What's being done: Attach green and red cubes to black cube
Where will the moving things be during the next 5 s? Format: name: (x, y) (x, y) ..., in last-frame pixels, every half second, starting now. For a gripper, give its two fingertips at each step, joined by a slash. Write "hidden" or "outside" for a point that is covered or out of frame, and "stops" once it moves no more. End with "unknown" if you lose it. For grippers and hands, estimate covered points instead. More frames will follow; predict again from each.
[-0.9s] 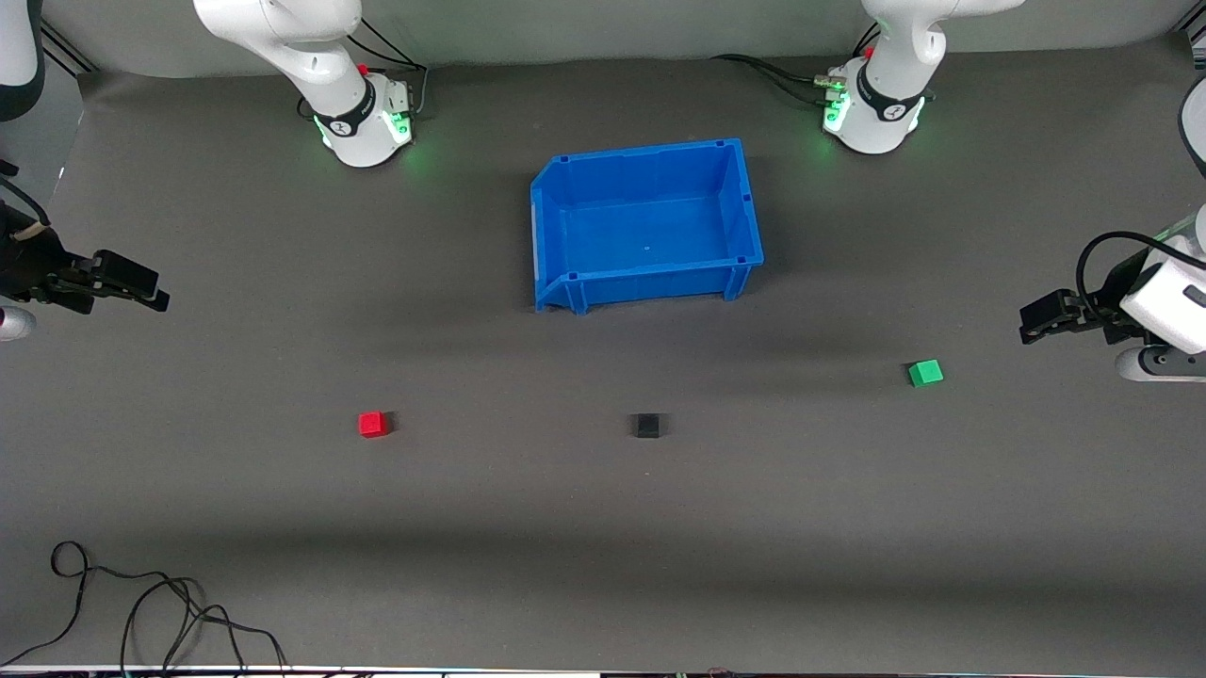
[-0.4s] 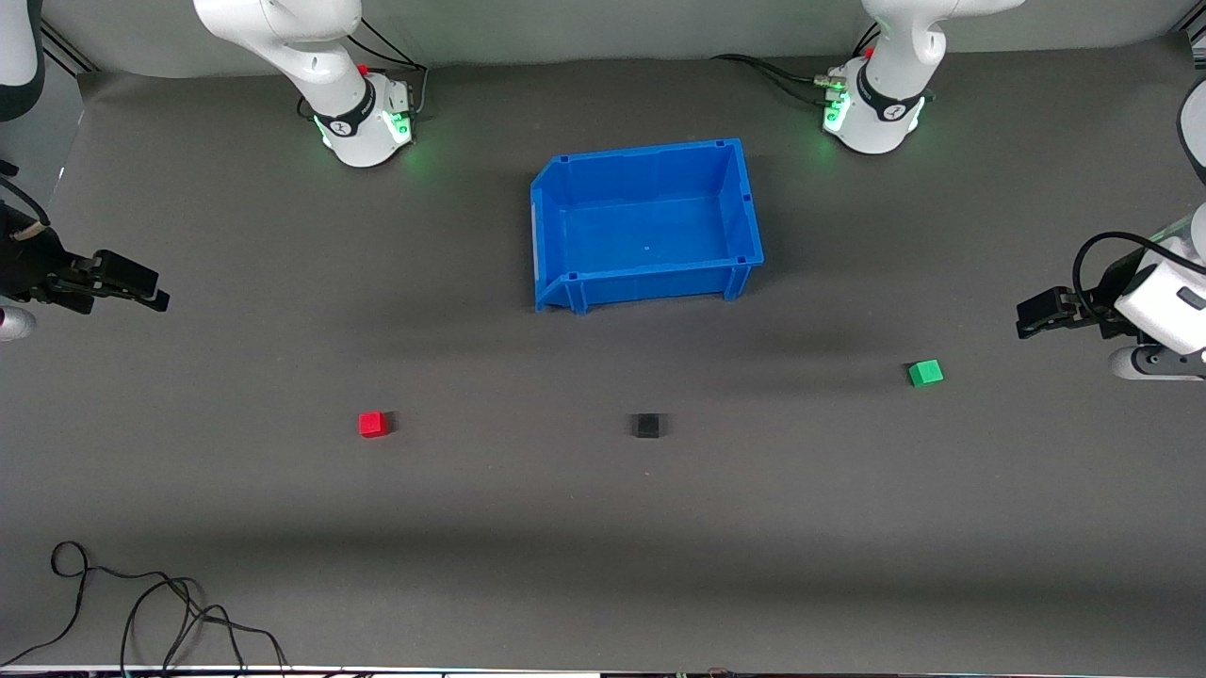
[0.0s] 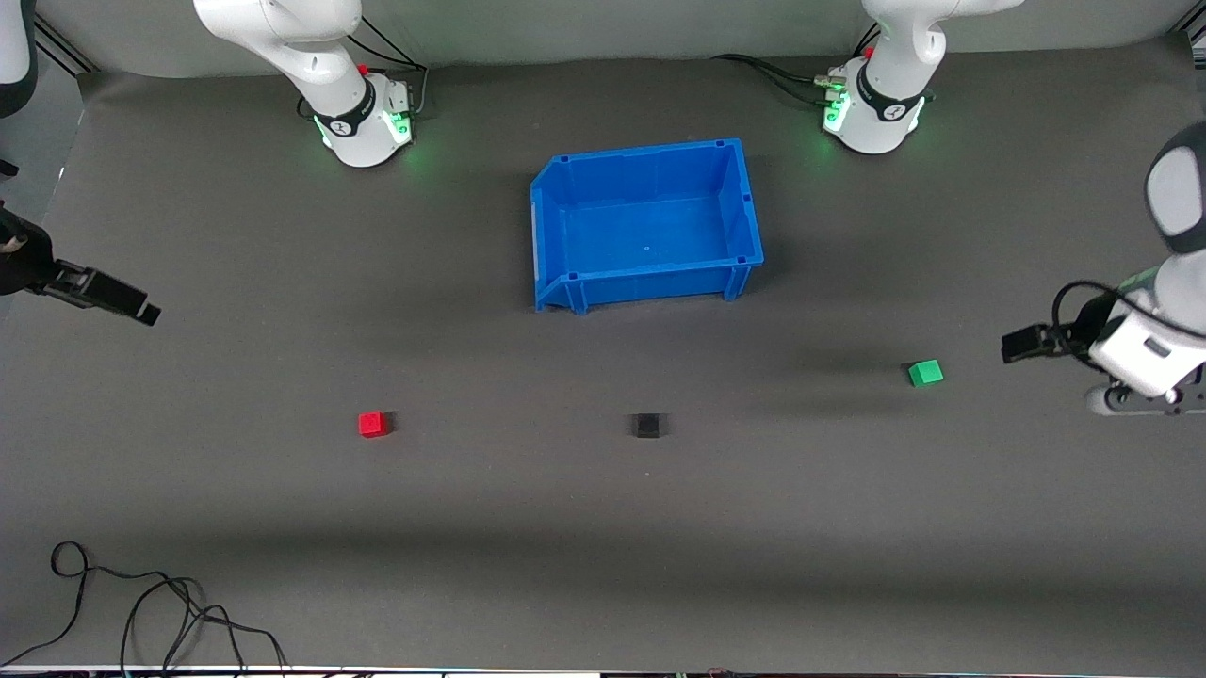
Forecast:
red cube: (373, 424) (373, 424) (373, 424) (373, 424) (373, 424) (380, 427) (405, 437) (452, 440) (541, 425) (590, 418) (613, 423)
green cube: (925, 373) (925, 373) (925, 373) (925, 373) (925, 373) (914, 381) (866, 395) (813, 408) (749, 417) (715, 425) (690, 426)
robot's left gripper: (1007, 357)/(1077, 354) (984, 396)/(1041, 385) (920, 402)/(968, 390) (909, 394)/(945, 381) (915, 389)/(933, 383) (927, 396)/(944, 387) (879, 420)/(891, 403) (801, 434)/(802, 414) (754, 433)/(749, 414) (720, 436)/(715, 417) (702, 438)/(698, 419)
robot's right gripper: (93, 302)/(154, 318) (152, 300)/(159, 363) (255, 349)/(258, 410) (331, 390)/(333, 442) (361, 406)/(361, 455) (368, 416)/(369, 447) (373, 431)/(373, 451) (448, 433)/(448, 455) (542, 420)/(542, 441) (583, 410)/(584, 431) (608, 414)/(608, 435)

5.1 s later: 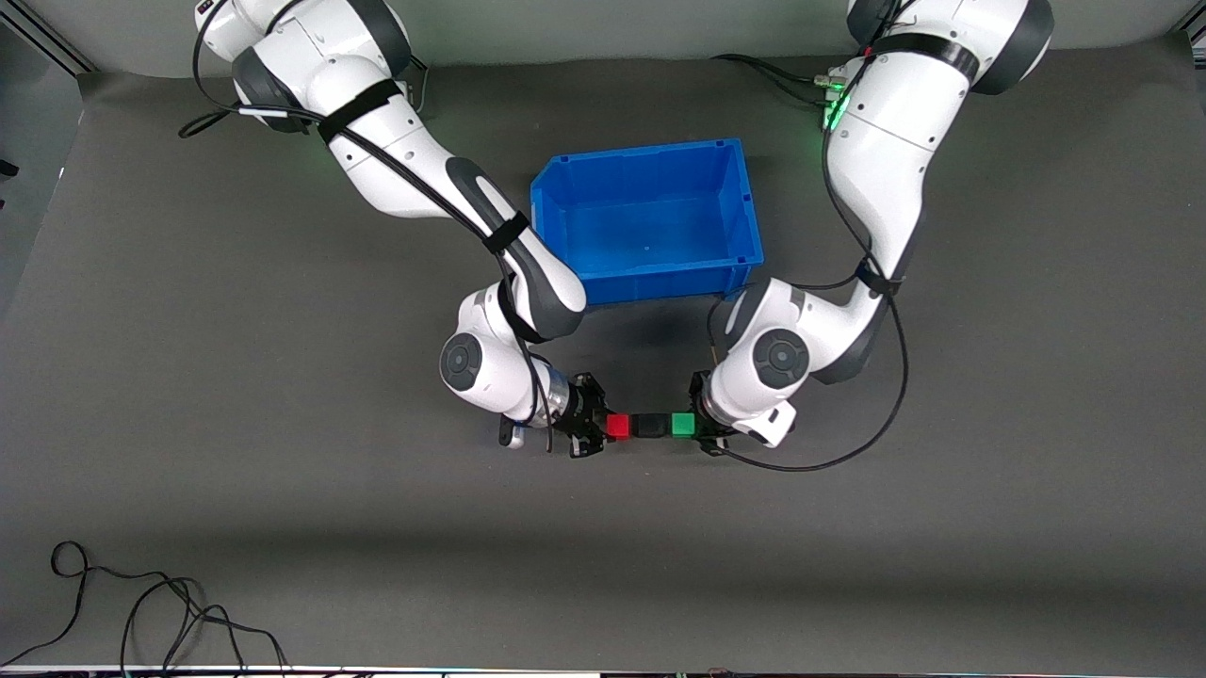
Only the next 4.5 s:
robot's left gripper: (693, 436)/(689, 417) (684, 434)/(680, 415) (683, 450)/(675, 407) (739, 489)/(726, 435) (778, 461)/(788, 405) (857, 440)/(891, 391) (943, 375)/(1001, 348) (990, 356)/(1061, 349) (1005, 348)/(1081, 348) (1020, 320)/(1095, 323)
robot's right gripper: (611, 418)/(610, 439) (621, 418)/(621, 439) (626, 414)/(626, 434) (619, 408)/(618, 458) (532, 384)/(539, 443) (394, 330)/(423, 387) (234, 305)/(277, 350) (112, 308)/(176, 326) (72, 317)/(143, 320) (71, 315)/(143, 317)

